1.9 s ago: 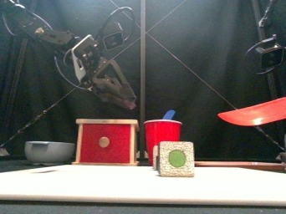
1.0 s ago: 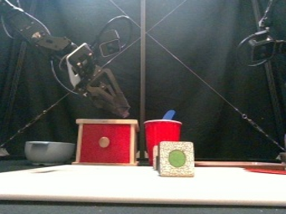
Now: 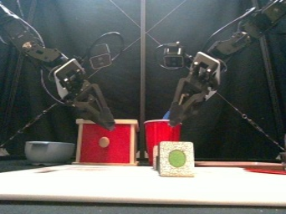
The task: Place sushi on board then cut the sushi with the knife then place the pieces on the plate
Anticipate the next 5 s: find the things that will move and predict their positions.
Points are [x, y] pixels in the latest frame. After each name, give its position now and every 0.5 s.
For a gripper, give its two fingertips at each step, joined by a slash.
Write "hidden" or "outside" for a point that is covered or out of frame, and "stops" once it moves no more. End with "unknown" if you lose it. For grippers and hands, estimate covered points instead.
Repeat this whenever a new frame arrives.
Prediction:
sushi piece with red centre: hidden hidden hidden [177, 142] [200, 133] [208, 153] [209, 158] stops
sushi piece with green centre: [165, 158] [165, 158] [165, 158] [165, 158] [165, 158] [165, 158] [165, 158] [165, 158] [172, 152] [183, 143] [195, 134]
robot's left gripper: [104, 119]/[103, 111] [102, 121]/[100, 114] [101, 121]/[99, 114] [101, 122]/[99, 115] [100, 123]/[98, 116] [100, 124]/[98, 117] [100, 124]/[98, 117] [100, 124]/[99, 117] [100, 124]/[99, 117] [99, 125]/[97, 118] [98, 125]/[97, 119]
robot's right gripper: [175, 107]/[175, 117] [170, 127]/[171, 134] [170, 140]/[171, 144] [185, 126]/[185, 130] [203, 124]/[205, 127] [208, 146]/[213, 147] [200, 123]/[204, 129] [181, 111]/[182, 122] [170, 125]/[171, 135] [162, 141]/[164, 145] [189, 120]/[189, 125]

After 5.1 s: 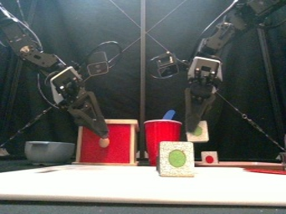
sushi piece with green centre: [197, 132] [234, 143] [234, 151] [234, 160] stops
sushi piece with red centre: [172, 164] [172, 164] [172, 164] [172, 164] [172, 164] [172, 164] [172, 164] hidden hidden [223, 133] [253, 148]
robot's left gripper: [98, 125]/[97, 118] [99, 126]/[97, 119] [98, 126]/[97, 120] [98, 127]/[98, 120] [98, 129]/[97, 123] [97, 131]/[96, 125] stops
robot's right gripper: [197, 118]/[198, 123] [227, 138]/[230, 140] [223, 140]/[229, 143] [198, 103]/[198, 111] [198, 108]/[191, 116] [191, 122]/[181, 128] [189, 136]/[179, 139] [181, 150]/[173, 149] [196, 136]/[189, 138] [228, 124]/[229, 128] [253, 144]/[258, 146]

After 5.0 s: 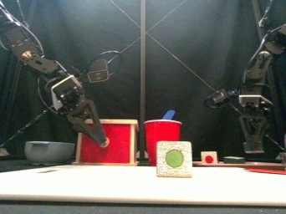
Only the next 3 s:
sushi piece with red centre: [253, 148] [261, 161] stops
sushi piece with green centre: [174, 159] [174, 159] [174, 159] [174, 159] [174, 159] [188, 139] [214, 124]
robot's right gripper: [253, 144]/[258, 146] [246, 138]/[252, 141] [217, 77]/[209, 97] [185, 92]/[179, 113] [180, 131]/[174, 144] [193, 123]/[188, 130] [217, 111]/[217, 116]

